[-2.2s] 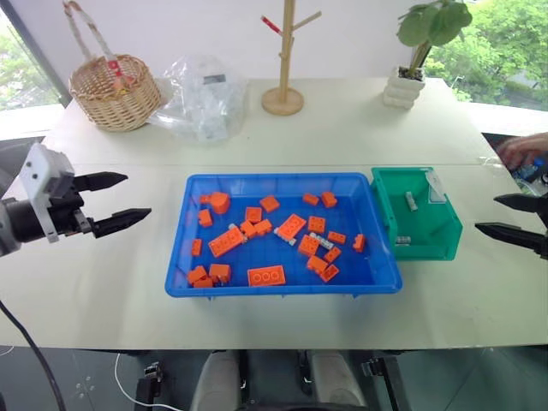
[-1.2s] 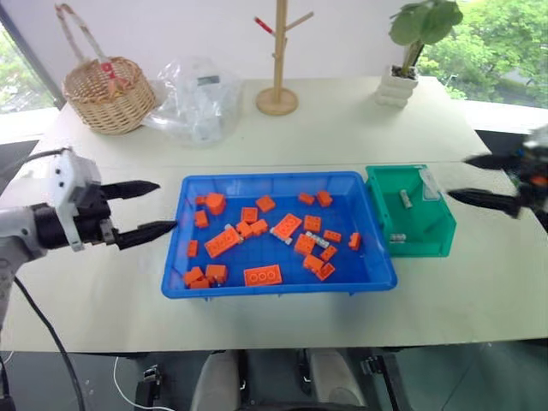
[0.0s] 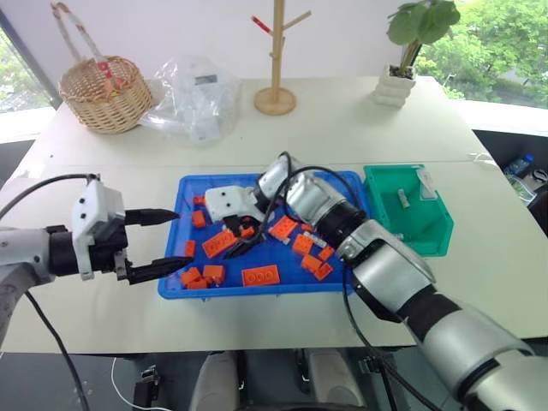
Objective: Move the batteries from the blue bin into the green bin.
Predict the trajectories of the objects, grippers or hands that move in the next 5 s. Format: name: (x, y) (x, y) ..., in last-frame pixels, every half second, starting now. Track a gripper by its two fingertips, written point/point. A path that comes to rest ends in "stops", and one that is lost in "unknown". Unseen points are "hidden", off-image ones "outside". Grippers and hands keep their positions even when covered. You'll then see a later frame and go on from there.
grey battery: (232, 233) hidden (230, 233) (231, 233) (230, 235) (226, 218) (257, 182) (425, 182) (414, 205) (404, 227) hidden
long orange brick: (219, 243) (217, 241) (254, 210) (279, 208) (281, 209) (280, 209) (283, 209) (282, 208) (285, 208) stops
left gripper: (181, 216)/(193, 259) (175, 201)/(191, 243) (179, 195)/(194, 236) (182, 199)/(196, 240) (174, 205)/(192, 245) (174, 204)/(194, 245) (193, 195)/(209, 235) (218, 190)/(230, 229) (220, 188)/(232, 228) (221, 187)/(234, 227) (216, 190)/(232, 229)
right gripper: (214, 223)/(223, 258) (213, 231)/(215, 253) (246, 192)/(250, 217) (222, 204)/(232, 238) (217, 219)/(229, 252) (218, 206)/(228, 237) (254, 167)/(254, 195) (430, 174)/(407, 192) (358, 185)/(355, 214) (286, 197)/(302, 235) (279, 210)/(302, 242)

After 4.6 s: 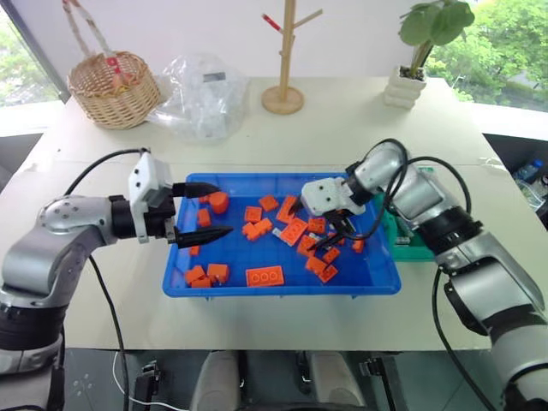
grey battery: (283, 236) (283, 235) (278, 235) (275, 235) (275, 235) (274, 235) (271, 238) (268, 241) (267, 241) (271, 236) (359, 183)
long orange brick: (288, 209) (288, 209) (284, 211) (281, 212) (281, 211) (282, 209) (287, 206) (292, 205) (292, 205) hidden (302, 205)
wide orange brick: (293, 231) (293, 230) (288, 230) (285, 229) (284, 229) (282, 229) (269, 224) (237, 218) (217, 232) (209, 238) (217, 237)
left gripper: (220, 188)/(234, 229) (215, 190)/(231, 229) (215, 186)/(232, 226) (215, 182)/(232, 223) (215, 180)/(232, 221) (215, 180)/(232, 221) (214, 179)/(231, 220) (214, 181)/(231, 221) (211, 191)/(224, 231) (214, 194)/(223, 237) (221, 194)/(230, 236)
right gripper: (289, 213)/(308, 249) (277, 210)/(301, 241) (272, 212)/(295, 244) (269, 214)/(292, 246) (267, 213)/(290, 245) (263, 212)/(285, 240) (259, 213)/(272, 235) (243, 209)/(247, 228) (266, 217)/(260, 239) (274, 227)/(268, 239) (359, 179)/(353, 187)

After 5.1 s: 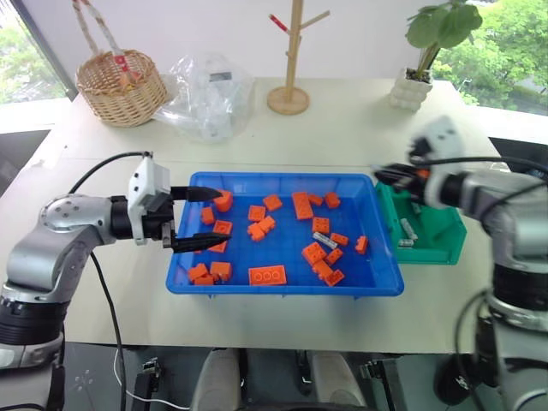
grey battery: (408, 229) (420, 234) hidden hidden hidden hidden hidden hidden hidden hidden hidden
grey battery: (381, 170) (410, 222) hidden hidden hidden hidden hidden hidden (414, 223) (414, 224) hidden
grey battery: (325, 241) (317, 238) (319, 238) (319, 235) (317, 228) (316, 240) (322, 239) (327, 239) (335, 236) (337, 235) (333, 224)
square orange brick: (313, 253) (307, 251) (308, 251) (308, 253) (307, 253) (306, 255) stops
left gripper: (223, 194)/(231, 236) (234, 192)/(241, 233) (231, 192)/(241, 234) (230, 190)/(241, 232) (231, 187)/(242, 228) (231, 181)/(242, 222) stops
right gripper: (381, 167)/(374, 175) (408, 173)/(386, 190) (351, 206)/(337, 227) (325, 222)/(316, 244) (322, 218)/(313, 235) (323, 224)/(313, 242) (322, 228)/(314, 242) (321, 233)/(315, 243) (335, 221)/(320, 249) (338, 223)/(320, 252) (333, 215)/(317, 236)

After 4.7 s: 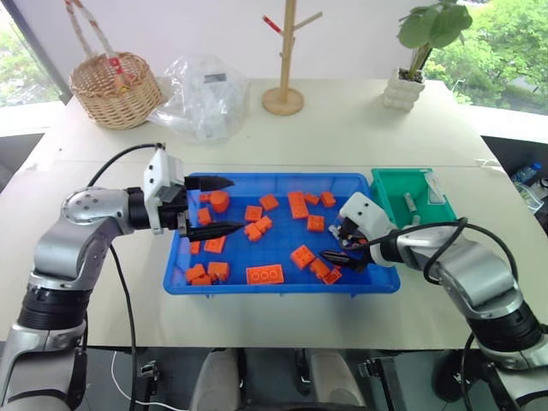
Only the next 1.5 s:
grey battery: (337, 235) (330, 217) (335, 204) (391, 212)
left gripper: (235, 183)/(245, 225) (236, 181)/(246, 223) (233, 178)/(244, 219) (219, 170)/(230, 208)
right gripper: (337, 224)/(319, 253) (329, 209)/(316, 225) (338, 195)/(327, 205) (414, 191)/(396, 209)

